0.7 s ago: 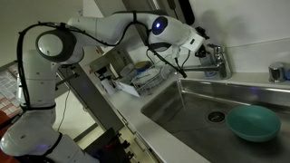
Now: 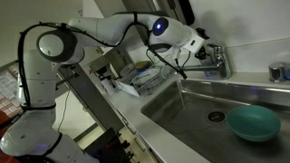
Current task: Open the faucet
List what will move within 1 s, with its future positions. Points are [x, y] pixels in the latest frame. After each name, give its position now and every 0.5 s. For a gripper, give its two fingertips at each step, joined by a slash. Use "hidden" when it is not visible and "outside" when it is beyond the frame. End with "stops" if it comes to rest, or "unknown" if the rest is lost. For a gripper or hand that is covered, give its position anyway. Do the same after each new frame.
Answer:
gripper: [208, 55]/[207, 40] [210, 55]/[209, 39] [217, 53]/[214, 37]

